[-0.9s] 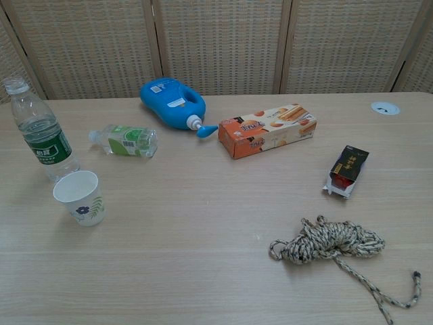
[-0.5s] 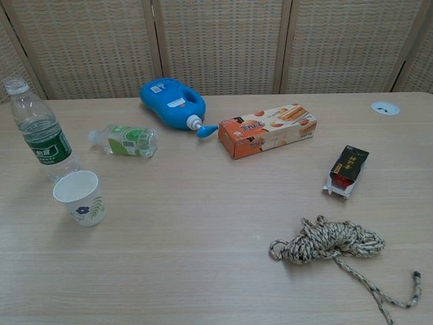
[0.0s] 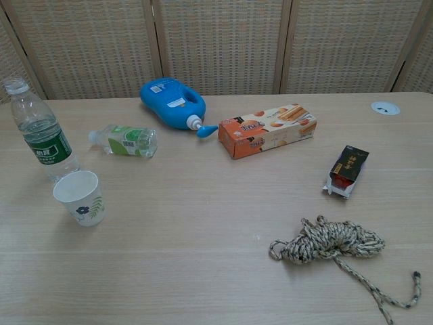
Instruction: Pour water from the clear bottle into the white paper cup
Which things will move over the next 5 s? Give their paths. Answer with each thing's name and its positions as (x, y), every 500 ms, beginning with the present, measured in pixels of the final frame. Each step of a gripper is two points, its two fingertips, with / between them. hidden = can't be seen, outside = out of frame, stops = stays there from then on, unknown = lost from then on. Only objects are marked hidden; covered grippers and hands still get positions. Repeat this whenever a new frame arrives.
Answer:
clear water bottle with dark green label: (45, 134) (45, 134) (45, 134) (48, 134) (50, 130) (35, 120) (7, 118) hidden (5, 157) (14, 162) (15, 164)
robot gripper: outside (18, 144)/(4, 103) (42, 146)/(26, 108) (71, 146)/(58, 115) (76, 137)/(69, 118) (60, 123)/(56, 112) (28, 129)/(30, 112) outside outside (21, 188)/(26, 133) (18, 189)/(26, 134)

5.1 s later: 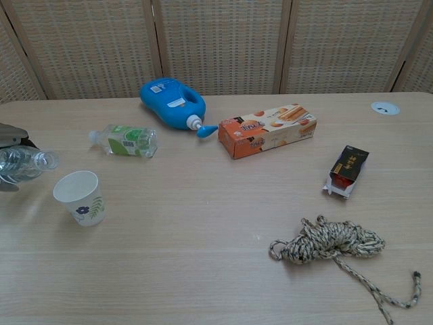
clear water bottle with dark green label: (15, 165) (9, 165) (8, 162) (12, 161) (14, 158) (19, 133) (36, 126) (53, 133) (58, 139) (48, 141) (47, 141)
robot gripper: (18, 189)/(26, 134) (6, 187)/(20, 135) (4, 183)/(21, 132) (9, 182)/(26, 131) (14, 180)/(26, 127) (29, 162)/(16, 104) (59, 140)/(53, 115) (78, 138)/(74, 122) (80, 142)/(75, 109) (69, 143)/(59, 101) (60, 143)/(51, 99)

